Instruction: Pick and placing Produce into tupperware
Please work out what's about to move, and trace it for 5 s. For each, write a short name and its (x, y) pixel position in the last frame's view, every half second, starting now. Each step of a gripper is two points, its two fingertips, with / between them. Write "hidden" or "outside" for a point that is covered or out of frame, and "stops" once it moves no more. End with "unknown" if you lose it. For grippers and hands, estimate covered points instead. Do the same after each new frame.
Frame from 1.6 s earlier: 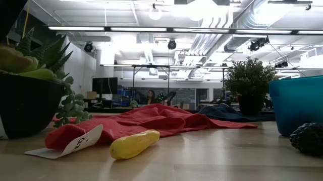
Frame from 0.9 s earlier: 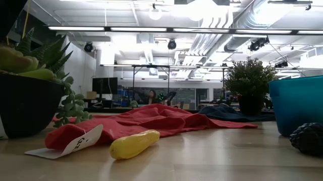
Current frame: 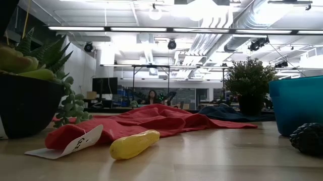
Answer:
orange-yellow banana bunch: hidden hidden hidden hidden hidden (307, 10) (311, 40) (317, 60) (318, 65) hidden hidden
robot's left gripper: outside outside outside outside outside outside outside (62, 2)/outside (60, 7)/outside stops

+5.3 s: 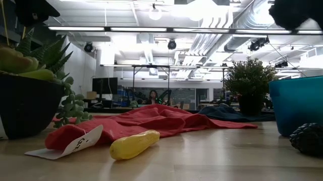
robot's left gripper: (60, 7)/outside (60, 1)/outside outside outside outside outside outside outside outside stops
robot's right gripper: outside (238, 1)/(252, 21) outside outside outside/(292, 10) (293, 27)/(286, 45) (294, 28)/(294, 47) outside/(295, 44) outside/(302, 42) outside/(293, 90) outside/(279, 115)

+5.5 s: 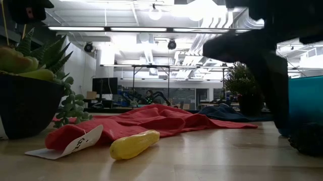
dark grape bunch: (309, 139) (309, 139) (310, 139) (311, 139) (311, 127) hidden hidden hidden hidden hidden hidden
robot's right gripper: outside/(286, 125) outside/(283, 128) outside/(290, 135) outside/(296, 139) outside/(298, 132) (276, 49)/(251, 58) outside outside outside outside outside

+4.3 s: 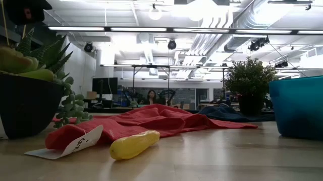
robot's left gripper: outside (55, 1)/outside (55, 3)/outside (54, 4)/outside (54, 4)/outside (53, 4)/outside outside outside outside outside outside
robot's right gripper: outside outside outside outside outside outside outside (248, 4)/(250, 19) outside/(237, 0) outside (295, 5)/(292, 14)

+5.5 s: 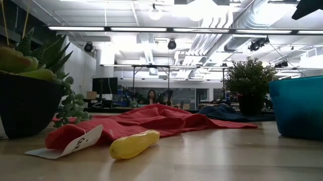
robot's left gripper: outside outside outside (130, 2)/outside (135, 39)/(165, 27) (129, 77)/(161, 71) (127, 104)/(159, 103) (131, 105)/(162, 105) (135, 105)/(166, 105) (137, 111)/(166, 112) (130, 124)/(160, 128)

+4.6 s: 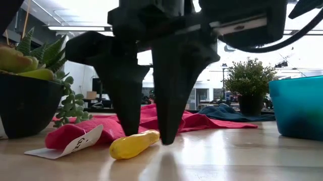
yellow squash: (134, 144) (134, 144) (134, 144) (134, 144) (146, 137) (174, 105) (193, 28) hidden hidden hidden hidden
robot's left gripper: (135, 115)/(164, 118) (130, 124)/(161, 128) (129, 124)/(160, 128) (131, 125)/(157, 128) (151, 119)/(159, 119) (178, 92)/(186, 91) (197, 27)/(203, 24) outside outside outside outside
robot's right gripper: (296, 9)/(290, 17) (296, 9)/(290, 17) (296, 9)/(290, 17) (295, 9)/(290, 16) (295, 9)/(290, 16) (295, 9)/(289, 16) (295, 8)/(290, 16) outside/(287, 7) outside outside outside

